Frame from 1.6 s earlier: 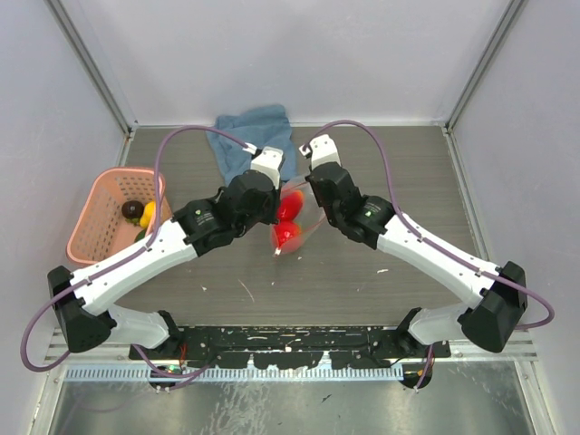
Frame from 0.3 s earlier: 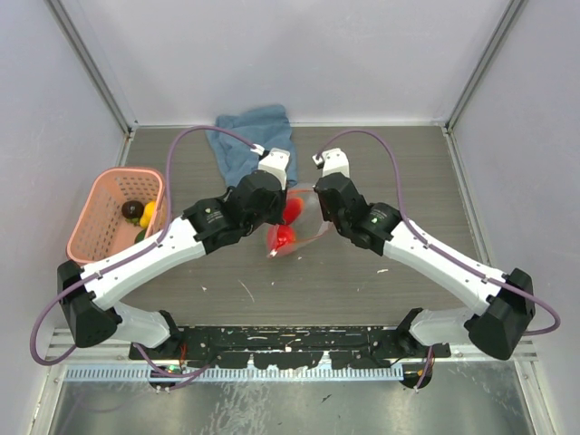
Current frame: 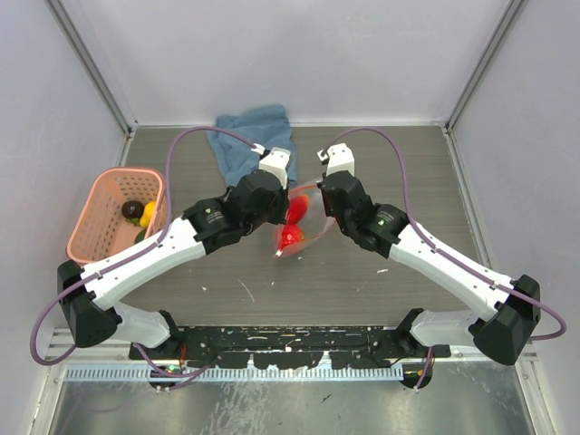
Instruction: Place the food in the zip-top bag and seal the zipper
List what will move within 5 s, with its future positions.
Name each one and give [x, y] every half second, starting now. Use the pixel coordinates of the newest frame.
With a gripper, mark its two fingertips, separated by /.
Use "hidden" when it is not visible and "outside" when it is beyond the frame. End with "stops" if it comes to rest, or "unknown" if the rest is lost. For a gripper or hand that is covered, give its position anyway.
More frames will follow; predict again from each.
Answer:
clear zip-top bag: [303, 218] [304, 221] [307, 223] [321, 219] [332, 215] [333, 216] [334, 217] stops
red apple: [291, 238] [293, 241] [299, 242] [315, 238] [328, 233] [329, 234] stops
red oblong fruit: [297, 210] [296, 212] [298, 213] hidden hidden hidden [332, 212] stops
robot's left gripper: [287, 202]/[288, 202] [271, 195]/[293, 201] [207, 193]/[240, 193] [155, 215]/[188, 206] [133, 225]/[166, 212] [121, 235]/[148, 215] [124, 234]/[146, 211] [132, 245]/[154, 224] [139, 247]/[159, 228] [138, 244]/[158, 225] [137, 237]/[151, 224]
robot's right gripper: [333, 191]/[333, 191] [333, 188]/[334, 188] [335, 183]/[335, 183] [350, 171]/[350, 171] [342, 180]/[343, 180] [340, 189]/[340, 189] stops

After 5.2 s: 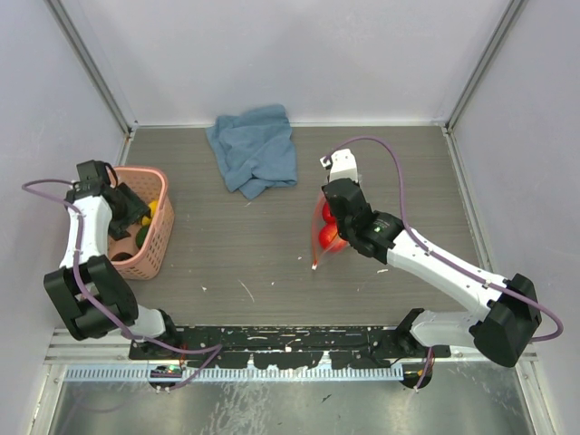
dark green avocado: [145, 237] [146, 237] [143, 238] hidden hidden hidden hidden hidden hidden hidden [138, 227]
robot's left gripper: [130, 234]/[148, 217] [131, 248]/[154, 226] [136, 254]/[159, 233] [142, 248]/[156, 235] [141, 237]/[147, 231] [137, 251]/[158, 231] [138, 251]/[156, 231] [140, 244]/[147, 236] [129, 243]/[142, 226] [123, 240]/[143, 217] [131, 216]/[157, 202]

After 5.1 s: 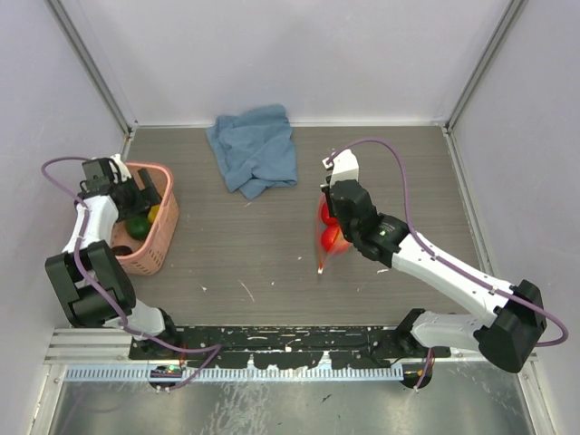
pink plastic basket: [126, 218] [128, 216] [131, 214] [133, 212] stops
yellow pear: [154, 212] [156, 210] [158, 208] [161, 205] [161, 206] [161, 206] [160, 205] [157, 205] [151, 205] [145, 198] [158, 187]
dark brown fruit: [121, 253] [123, 250] [124, 248] [126, 245] stops
robot's left gripper: [137, 213]/[162, 201] [150, 219]/[171, 209] [159, 221]/[179, 212] [160, 215]/[173, 209] [150, 208]/[174, 200] [163, 207]/[184, 201] [168, 206]/[187, 201] [161, 210]/[180, 202] [138, 205]/[157, 191] [131, 201]/[147, 182] [146, 190]/[158, 169]
robot's right gripper: [335, 190]/[337, 189] [335, 190]/[337, 189] [335, 189]/[337, 189] [335, 189]/[337, 189] [335, 189]/[336, 189] [334, 190]/[336, 190] [333, 191]/[335, 190] [332, 191]/[334, 191] [331, 193]/[332, 192] [329, 190]/[330, 190] [324, 191]/[324, 190]

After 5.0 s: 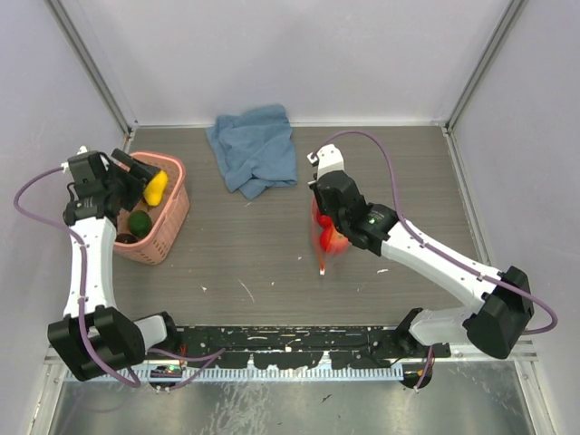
clear zip-top bag: [333, 222] [323, 219] [310, 218] [309, 218] [308, 218] [308, 216] [306, 211] [302, 214] [300, 215] [297, 215] [292, 214]
yellow pear: [155, 187] [207, 192] [247, 202] [270, 202] [280, 201] [285, 206] [292, 220] [278, 216] [277, 213] [285, 217] [275, 208]
red apple: [333, 240] [322, 236] [306, 236] [305, 236] [305, 235] [305, 233] [305, 229] [298, 227] [295, 228] [293, 229] [285, 228]
red oblong fruit: [325, 215] [313, 212] [301, 212] [300, 213] [300, 212] [301, 208] [300, 199] [296, 204] [292, 207] stops
light green fruit: hidden [333, 228] [324, 228] [324, 227] [324, 226] [323, 223] [318, 216] [317, 217] [315, 218] [313, 218] [306, 218]
robot's left gripper: [144, 191]/[156, 171] [202, 192]/[214, 175] [239, 201]/[251, 188] [265, 200]/[275, 193] [274, 201]/[284, 194] [280, 203]/[289, 197] [285, 220]/[298, 214] [263, 212]/[280, 202] [269, 214]/[286, 206] [275, 217]/[293, 209] [263, 208]/[283, 200]
robot's right gripper: [324, 191]/[324, 191] [313, 186]/[313, 186] [302, 185]/[302, 184] [300, 184]/[300, 184] [299, 184]/[300, 184] [303, 183]/[303, 183] [296, 182]/[297, 182] [289, 194]/[290, 193] [288, 194]/[288, 194] [284, 193]/[285, 193] [281, 196]/[281, 196]

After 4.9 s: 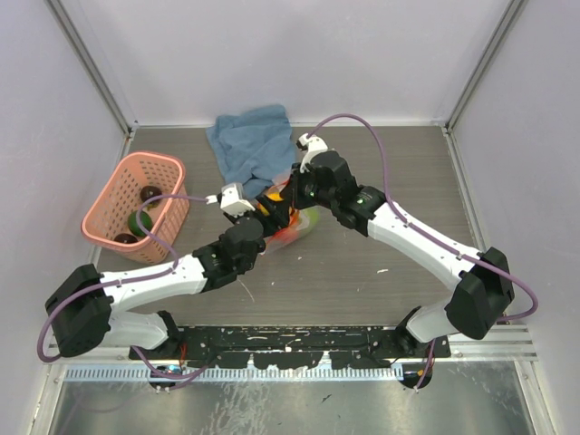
clear zip-top bag: [292, 214] [292, 214] [292, 213] [294, 212] [296, 212] [296, 212] [296, 210] [293, 212] [299, 218] [302, 217] [304, 217]
yellow pear: [275, 208] [275, 209] [282, 223] [286, 231] [287, 231] [287, 230] [288, 225] [291, 214] [304, 216] [309, 217] [314, 218]
red oblong fruit: [288, 206] [288, 206] [288, 205] [289, 205] [289, 206] [289, 205] [288, 206] [281, 217] [290, 222] [294, 219] [298, 217]
light green fruit: [306, 218] [306, 218] [308, 217] [308, 216] [309, 215] [310, 215] [307, 218] [287, 242] [295, 245] [300, 245] [305, 244]
robot's left gripper: [264, 208]/[284, 200] [266, 210]/[288, 204] [266, 211]/[293, 206] [250, 222]/[276, 218] [257, 238]/[273, 235] [268, 250]/[278, 249] [276, 243]/[276, 243] [271, 214]/[271, 214] [280, 227]/[280, 227] [282, 227]/[283, 227] [282, 214]/[283, 214]
robot's right gripper: [281, 195]/[281, 195] [283, 194]/[283, 194] [287, 191]/[287, 190] [291, 188]/[291, 187] [292, 189]/[292, 188] [292, 188]/[292, 188] [297, 185]/[298, 185] [319, 178]/[320, 178] [322, 187]/[325, 187] [313, 194]/[326, 191] [337, 189]/[338, 189]

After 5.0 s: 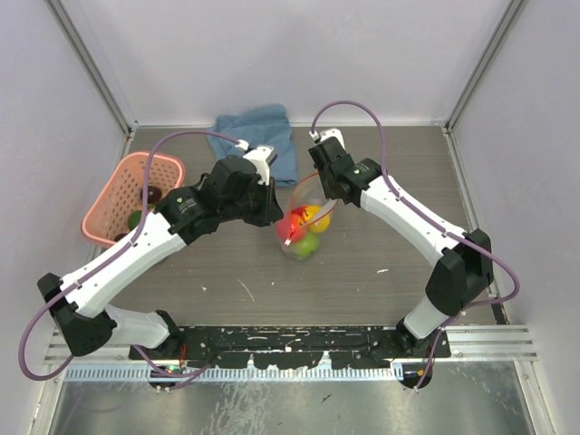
clear zip-top bag: [304, 217] [302, 218] [300, 220] [294, 228] [296, 221] [297, 212] [305, 202] [311, 213] [312, 214] [311, 216] [314, 210]
yellow pear: [314, 218] [313, 217] [313, 218] [312, 226] [310, 224] [305, 210] [312, 198] [314, 210] [314, 209] [315, 207] [318, 205]
red apple: [289, 227] [287, 229] [286, 227] [285, 228] [285, 228] [287, 227] [298, 225] [305, 237] [308, 237] [309, 235] [312, 232]
red oblong fruit: [298, 217] [296, 217] [295, 218] [295, 220] [295, 220] [290, 213] [294, 205] [297, 218] [297, 218] [296, 215] [300, 212]
light green fruit: [305, 244] [305, 243] [305, 243] [301, 247] [301, 248] [305, 239] [319, 225] [325, 234] [328, 232] [330, 229] [332, 227]
robot's left gripper: [282, 214]/[283, 214] [276, 211]/[296, 216] [290, 205]/[291, 205] [289, 205]/[289, 206] [287, 202]/[287, 202] [274, 199]/[274, 199] [279, 211]/[280, 211] [281, 215]/[285, 214] [281, 196]/[297, 196] [275, 200]/[276, 200] [264, 197]/[285, 198]
robot's right gripper: [337, 189]/[338, 189] [326, 191]/[327, 191] [314, 196]/[326, 192] [298, 221]/[317, 217] [299, 223]/[317, 223] [322, 206]/[322, 206] [331, 188]/[331, 188] [337, 196]/[337, 196] [333, 194]/[333, 194] [342, 191]/[342, 191] [342, 190]/[342, 190]

